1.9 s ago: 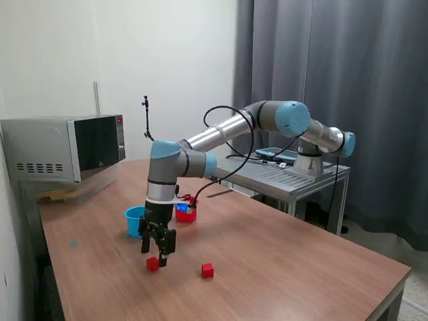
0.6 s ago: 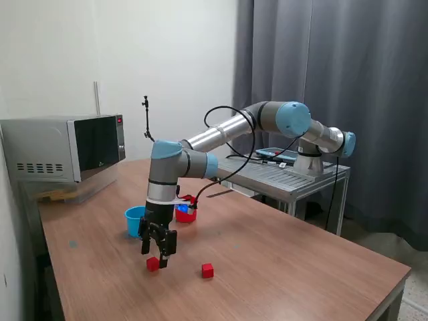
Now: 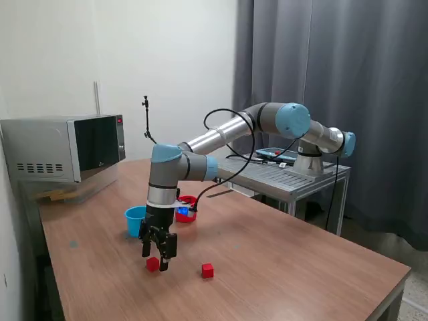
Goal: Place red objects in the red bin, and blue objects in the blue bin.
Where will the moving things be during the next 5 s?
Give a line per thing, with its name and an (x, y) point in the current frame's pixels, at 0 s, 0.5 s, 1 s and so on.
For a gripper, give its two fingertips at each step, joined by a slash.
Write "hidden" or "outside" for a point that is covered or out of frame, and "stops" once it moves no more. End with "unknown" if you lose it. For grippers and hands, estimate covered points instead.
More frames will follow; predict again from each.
red cube: (152, 264) (152, 264) (152, 264) (152, 264) (152, 264) (153, 265) (152, 246) (165, 227) (178, 208) (188, 192) (188, 191)
gripper: (147, 257)/(163, 269) (144, 253)/(161, 266) (144, 253)/(161, 266) (146, 254)/(163, 267) (152, 261)/(159, 267) (155, 266)/(155, 266) (153, 248)/(153, 248) (170, 212)/(170, 212) (180, 195)/(180, 195) (188, 195)/(188, 195) (188, 193)/(188, 193)

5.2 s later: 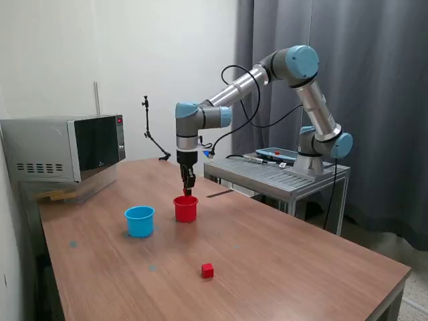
gripper: (188, 193)/(188, 193) (188, 196)/(188, 196) (189, 196)/(189, 196) (187, 188)/(192, 198) (202, 203)/(207, 215) (216, 226)/(224, 241) (217, 238)/(222, 254) (227, 254)/(243, 270) (222, 253)/(238, 268) (211, 250)/(226, 265) (207, 255)/(223, 270)

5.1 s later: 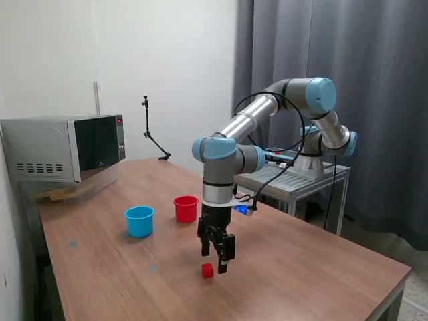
red cube: (207, 271) (207, 271) (207, 271) (207, 271) (207, 271) (207, 271) (207, 271) (209, 273) (204, 263) (186, 207) (187, 191)
gripper: (207, 256)/(223, 271) (205, 260)/(221, 276) (202, 260)/(216, 277) (202, 260)/(214, 277) (204, 260)/(216, 278) (206, 262)/(219, 279) (206, 262)/(219, 279) (210, 274)/(210, 274) (205, 263)/(205, 263) (186, 212)/(186, 212) (187, 192)/(187, 192)

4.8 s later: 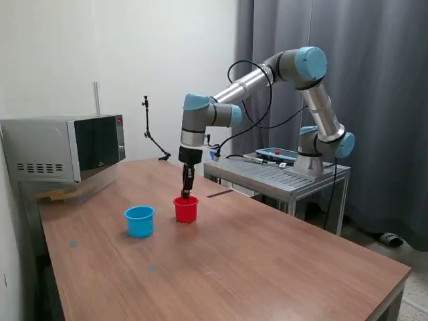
red cube: (185, 194) (189, 187) (193, 188) (192, 187) (191, 189) (189, 190) hidden hidden hidden hidden hidden
gripper: (186, 197)/(186, 197) (189, 189)/(189, 189) (194, 190)/(194, 190) (193, 189)/(193, 189) (191, 191)/(191, 191) (190, 192)/(190, 192) (190, 193)/(190, 193) (191, 185)/(189, 195) (192, 178)/(193, 187) (213, 135)/(225, 140) (245, 104)/(264, 104)

